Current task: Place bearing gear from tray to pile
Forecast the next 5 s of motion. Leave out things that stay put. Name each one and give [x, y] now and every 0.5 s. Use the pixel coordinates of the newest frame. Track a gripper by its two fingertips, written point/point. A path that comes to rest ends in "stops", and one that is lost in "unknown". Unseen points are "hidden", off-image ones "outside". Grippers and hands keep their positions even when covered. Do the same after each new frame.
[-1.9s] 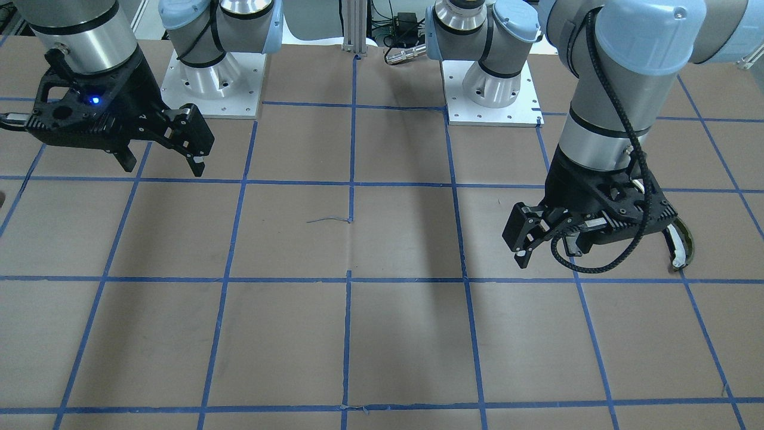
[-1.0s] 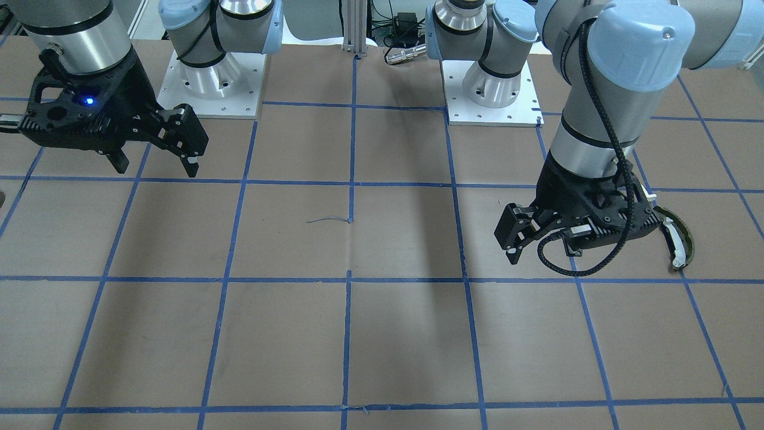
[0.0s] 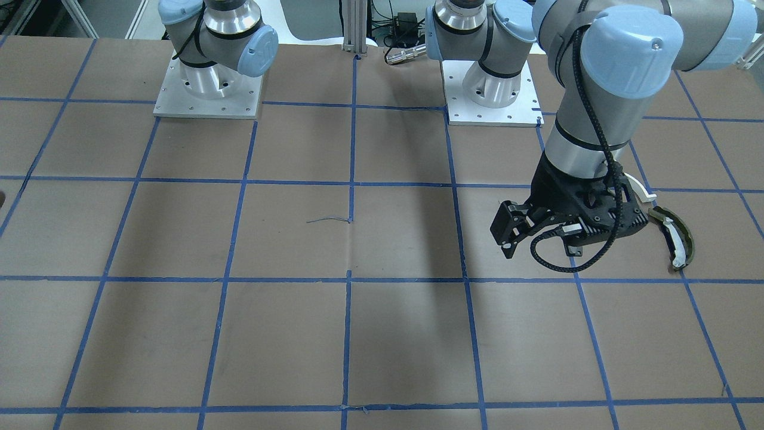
robot's left gripper: [562, 242]/[508, 254] [560, 239]/[506, 251] [555, 224]/[501, 234] [548, 205]/[494, 213] [553, 199]/[499, 208] [557, 193]/[503, 203] [570, 175]/[514, 186] [559, 187]/[503, 195] [551, 150]/[493, 146] [568, 144]/[509, 143] [575, 147]/[516, 147]

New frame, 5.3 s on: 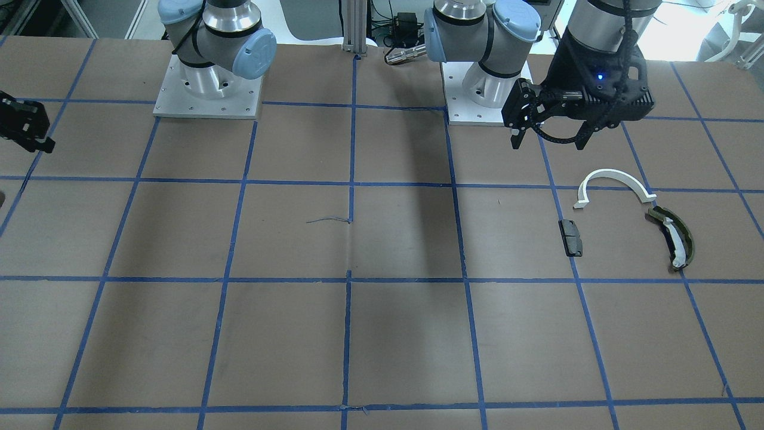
robot's left gripper: [574, 147]/[516, 147] [574, 148]/[516, 148] [573, 148]/[514, 147] [572, 148]/[514, 147] [572, 148]/[514, 147] [570, 152]/[512, 151] [537, 206]/[484, 206] [455, 247]/[407, 248] [396, 248]/[353, 250] [382, 249]/[341, 251] [377, 248]/[338, 251]
robot's right gripper: [51, 148]/[38, 147] [191, 169]/[178, 167] [306, 222]/[293, 221] [345, 254]/[334, 254] [360, 259]/[348, 259] [359, 255]/[316, 256] [283, 234]/[229, 235] [191, 196]/[131, 191] [84, 167]/[18, 165] outside outside

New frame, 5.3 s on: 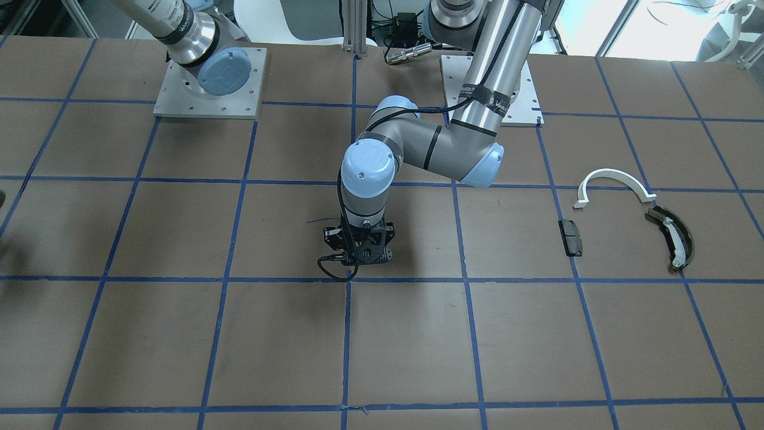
robot's left gripper: [369, 251]/[344, 253] [361, 256]/[350, 257] [404, 254]/[392, 255] [519, 238]/[507, 238] [599, 230]/[588, 230] [613, 228]/[603, 228] [625, 236]/[604, 233] [627, 248]/[590, 240] [587, 258]/[551, 253] [554, 253]/[517, 251] [534, 249]/[499, 247]
robot's right gripper: outside outside outside outside outside outside outside outside [41, 163]/[25, 165] [230, 197]/[216, 196] [339, 238]/[327, 239]

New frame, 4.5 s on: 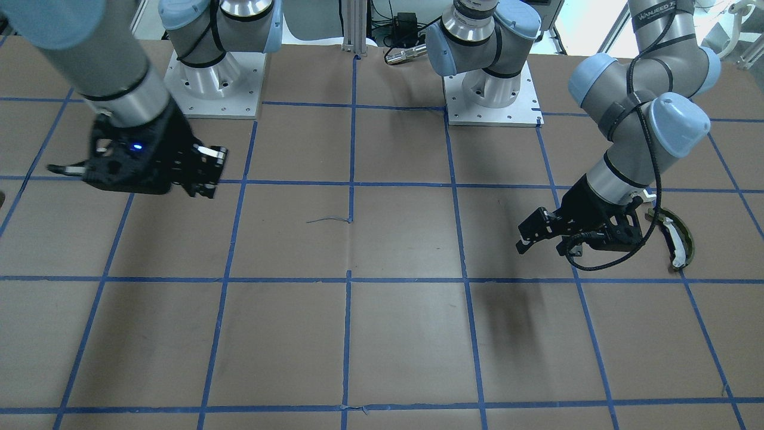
robot's left gripper: [556, 253]/[519, 251] [537, 249]/[501, 248] [508, 244]/[474, 243] [492, 242]/[457, 242] [461, 240]/[421, 243] [425, 241]/[384, 249] [396, 251]/[355, 261] [381, 256]/[346, 266] [376, 256]/[346, 264] [362, 257]/[350, 260] [395, 255]/[382, 258]
robot's right gripper: [213, 192]/[199, 191] [334, 235]/[322, 236] [360, 254]/[349, 255] [366, 256]/[323, 259] [290, 237]/[230, 235] [226, 198]/[160, 189] [226, 167]/[165, 157] [229, 173]/[169, 164] [224, 178]/[161, 173] stops

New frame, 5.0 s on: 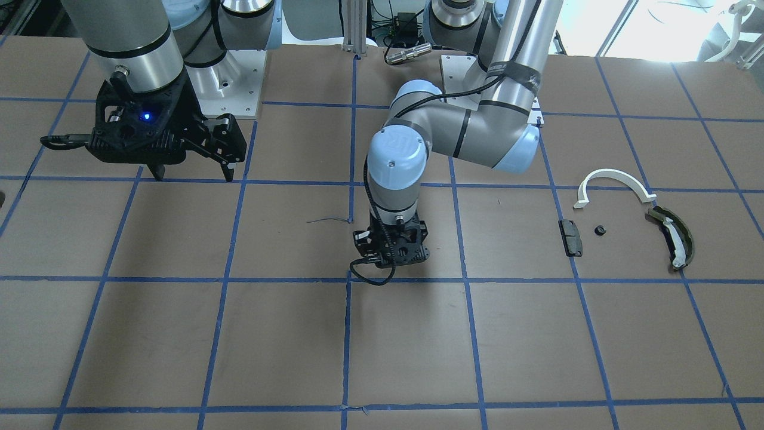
robot's left gripper: [397, 255]/[383, 257] [495, 235]/[480, 236] [582, 216]/[568, 215] [628, 211]/[615, 208] [617, 222]/[605, 220] [622, 229]/[610, 227] [620, 233]/[608, 231] [622, 236]/[603, 233] [630, 233]/[590, 229] [595, 189]/[546, 193] [573, 152]/[517, 155]

